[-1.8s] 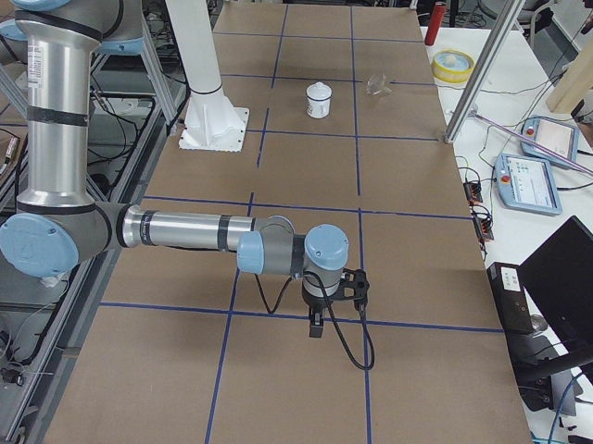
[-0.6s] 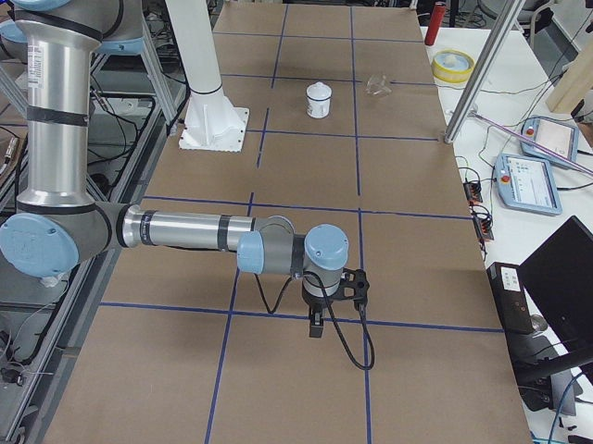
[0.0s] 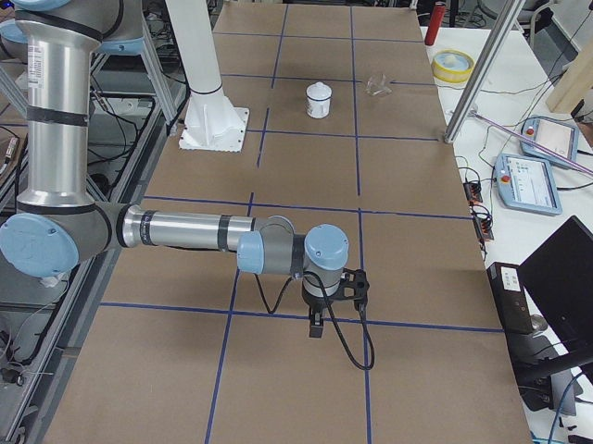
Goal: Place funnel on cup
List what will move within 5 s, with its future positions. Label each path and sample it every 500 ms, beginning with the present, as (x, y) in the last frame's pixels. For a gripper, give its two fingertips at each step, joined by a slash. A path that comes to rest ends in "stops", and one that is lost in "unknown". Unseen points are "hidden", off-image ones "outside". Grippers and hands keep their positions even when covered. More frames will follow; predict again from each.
white cup lid: (319, 90) (319, 90) (319, 90) (319, 90) (319, 90) (319, 90) (319, 90) (319, 90) (320, 85) (321, 78) (322, 71)
robot's left gripper: outside (343, 23)/(341, 31) (337, 50)/(334, 59) (328, 67)/(325, 77) (322, 76)/(320, 86) (319, 82)/(317, 92) (319, 84)/(317, 92) (318, 86)/(317, 92) (316, 87)/(315, 92) (315, 86)/(314, 90) (317, 70)/(316, 74)

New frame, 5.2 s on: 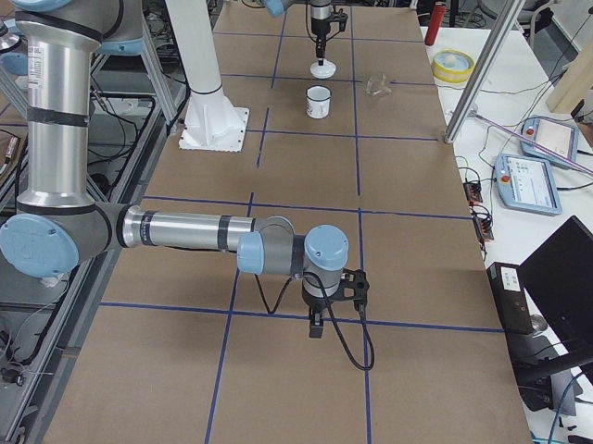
white cup lid: (322, 68) (324, 73) (326, 77) (328, 81) (328, 83) stops
robot's left gripper: (320, 63)/(319, 67) (319, 64)/(318, 68) (324, 74)/(322, 78) (325, 78)/(324, 82) (327, 76)/(324, 84) (342, 70)/(342, 80) (352, 79)/(360, 85) (365, 84)/(378, 85) (372, 85)/(386, 84) (373, 88)/(385, 87) (382, 85)/(384, 85)

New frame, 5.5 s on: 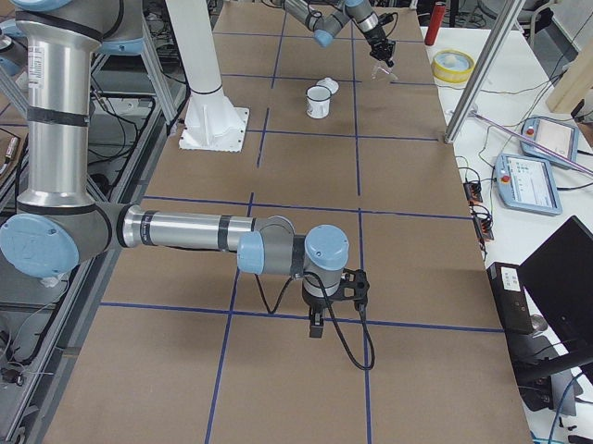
clear funnel: (383, 72) (371, 58) (345, 63) (317, 70) (310, 79) (314, 86) (318, 91) stops
robot's left gripper: (387, 66)/(388, 66) (371, 51)/(371, 51) (349, 51)/(349, 51) (318, 76)/(318, 77) (311, 88)/(312, 88) (313, 89)/(313, 90) (316, 83)/(321, 91) (324, 76)/(329, 84) (346, 49)/(346, 56) (357, 22)/(354, 30) (351, 5)/(347, 14)

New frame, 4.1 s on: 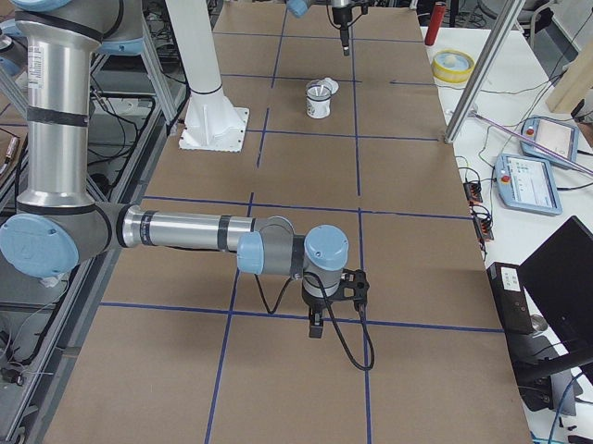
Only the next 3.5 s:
robot's left gripper: (349, 44)/(348, 51) (356, 17)/(353, 26) (350, 4)/(345, 13) (343, 1)/(339, 10) outside/(336, 6) outside outside outside

